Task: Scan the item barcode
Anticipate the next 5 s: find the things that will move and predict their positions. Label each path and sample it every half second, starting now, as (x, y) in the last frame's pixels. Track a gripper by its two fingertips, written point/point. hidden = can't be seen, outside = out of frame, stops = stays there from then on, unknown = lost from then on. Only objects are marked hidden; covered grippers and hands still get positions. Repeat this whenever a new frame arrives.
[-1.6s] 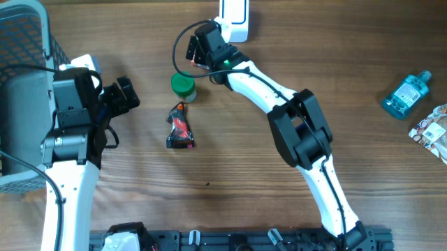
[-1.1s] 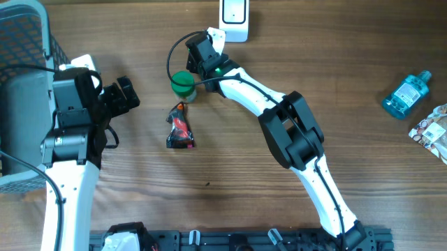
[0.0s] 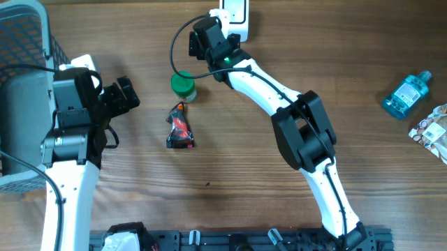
patterned snack bag with white label: (436, 133) (436, 133) (436, 133) (436, 133) (436, 133) (436, 133) (444, 141) stops
robot's left gripper: (90, 95)/(127, 82) (90, 95)/(127, 82) (90, 95)/(127, 82) (90, 95)/(127, 82) (90, 95)/(127, 82) (90, 95)/(127, 82) (90, 95)/(127, 82) (89, 90)/(126, 77) (162, 70)/(195, 72) (172, 64)/(203, 68) (168, 84)/(197, 88)
robot's right gripper: (196, 37)/(226, 38) (198, 52)/(227, 52) (207, 51)/(215, 51) (223, 60)/(230, 60) (343, 64)/(351, 67) (415, 121)/(431, 137) (347, 58)/(374, 83) (242, 68)/(274, 87) (312, 75)/(340, 98) (313, 79)/(342, 102) (313, 80)/(342, 103)

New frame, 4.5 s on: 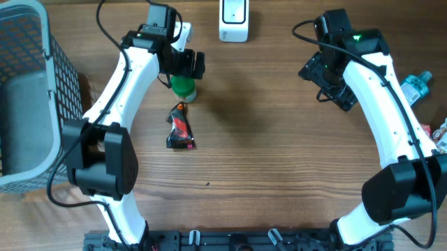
green-lidded jar: (184, 86) (184, 86) (182, 89) (218, 106) (248, 119) stops
robot's left gripper: (172, 64)/(203, 68) (168, 84)/(197, 88) (173, 90)/(191, 92) (215, 104)/(231, 111) (234, 109)/(261, 125) (209, 68)/(246, 79) (104, 61)/(142, 44) (105, 68)/(143, 52) (109, 70)/(146, 54) stops
robot's right gripper: (313, 79)/(342, 102) (313, 80)/(342, 103) (313, 80)/(342, 103) (314, 79)/(343, 102) (316, 80)/(346, 102) (332, 86)/(362, 113) (260, 86)/(282, 118) (224, 103)/(227, 131) (245, 107)/(247, 134) (251, 103)/(253, 130) (247, 111)/(250, 135)

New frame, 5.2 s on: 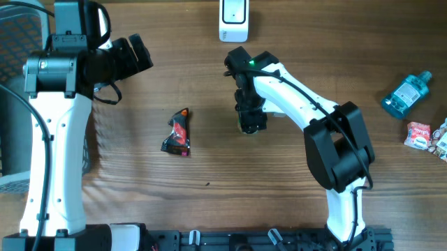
green-lidded jar: (249, 119) (242, 107) (252, 107) (254, 107) (254, 107) (254, 107) (255, 109) (255, 104) (254, 100) stops
robot's right gripper: (245, 111)/(250, 132) (232, 102)/(251, 115) (238, 107)/(265, 94) (235, 90)/(267, 78) (260, 89)/(276, 122) (246, 93)/(256, 123) (245, 103)/(251, 124) (242, 100)/(260, 111) (239, 111)/(270, 109) (238, 96)/(267, 116) (244, 85)/(268, 107)

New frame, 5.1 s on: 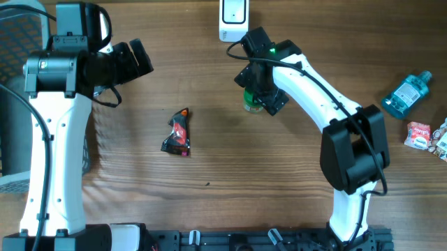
green-lidded jar: (254, 99) (254, 100) (256, 105) (246, 115) (254, 112) (271, 103) (272, 102) (270, 104) (244, 115) (232, 114) (227, 97)
robot's right gripper: (246, 86)/(269, 108) (243, 93)/(264, 113) (245, 102)/(261, 116) (232, 115)/(251, 128) (249, 108)/(268, 120) (258, 99)/(282, 111) (260, 101)/(283, 114) (261, 101)/(279, 112) (228, 115)/(243, 131) (218, 106)/(230, 126) (216, 94)/(228, 109)

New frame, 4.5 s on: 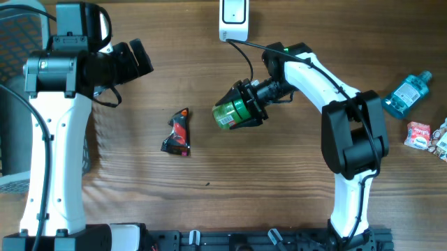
green-lidded jar: (231, 114) (227, 96) (230, 44) (234, 28) (237, 13) (234, 12) (233, 11) hidden hidden (379, 134) (399, 144)
robot's right gripper: (218, 106)/(230, 126) (215, 90)/(227, 104) (219, 41)/(233, 48) (237, 8)/(256, 14) (229, 10)/(249, 11) (224, 11)/(244, 9) (218, 11)/(239, 8) outside (367, 59)/(385, 77) (377, 128)/(386, 148) (395, 125)/(407, 156)

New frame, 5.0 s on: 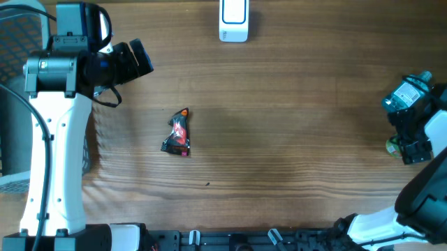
green-lidded jar: (399, 144) hidden (409, 137) stops
black and red packet: (177, 135) (177, 135) (177, 135) (177, 135) (181, 132) (182, 132) (184, 133) (187, 133) (190, 132) (197, 131) (210, 132)
robot's left gripper: (109, 76)/(147, 60) (109, 76)/(147, 60) (120, 73)/(156, 59) (170, 137)/(193, 120) (171, 134)/(194, 120) (161, 120)/(185, 114) (167, 119)/(186, 116) (185, 128)/(194, 127) (188, 127)/(191, 126) (197, 125)/(197, 125) (188, 105)/(195, 96)
robot's right gripper: (395, 125)/(407, 156) (333, 91)/(361, 118) (303, 104)/(332, 126) (304, 105)/(335, 125) (304, 105)/(335, 126) (303, 106)/(334, 126) (301, 106)/(332, 126) stops

